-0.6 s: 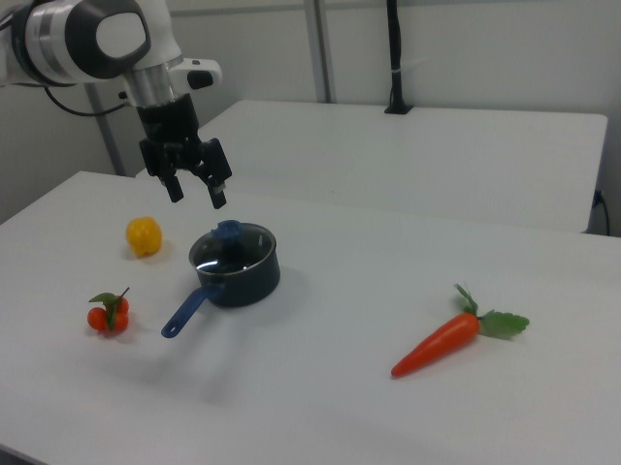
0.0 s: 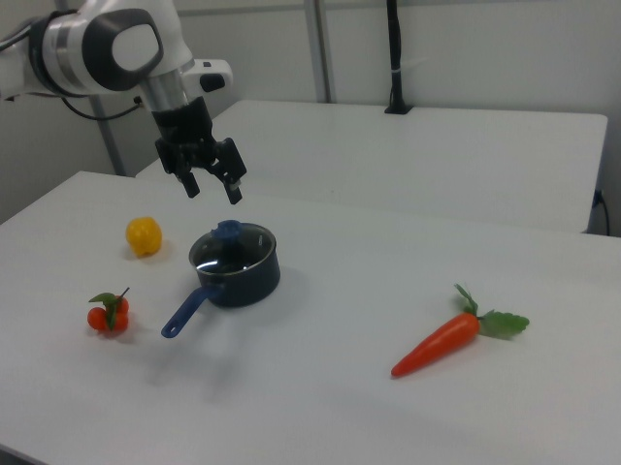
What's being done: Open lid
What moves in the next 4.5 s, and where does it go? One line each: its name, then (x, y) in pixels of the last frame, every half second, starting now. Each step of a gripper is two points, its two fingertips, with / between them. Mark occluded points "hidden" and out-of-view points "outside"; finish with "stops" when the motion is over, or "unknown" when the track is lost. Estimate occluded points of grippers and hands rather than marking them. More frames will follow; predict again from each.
glass lid with blue knob: (232, 247) (232, 247) (232, 247) (232, 247) (233, 248) (238, 254) (258, 275) (278, 297) (292, 316) (304, 334)
gripper: (237, 201)/(198, 195) (240, 202)/(202, 196) (244, 220)/(206, 215) (247, 228)/(211, 223) (246, 235)/(215, 231) (241, 235)/(218, 231) (236, 222)/(213, 218) (284, 261)/(258, 255) (303, 314)/(277, 307) (320, 326)/(293, 318)

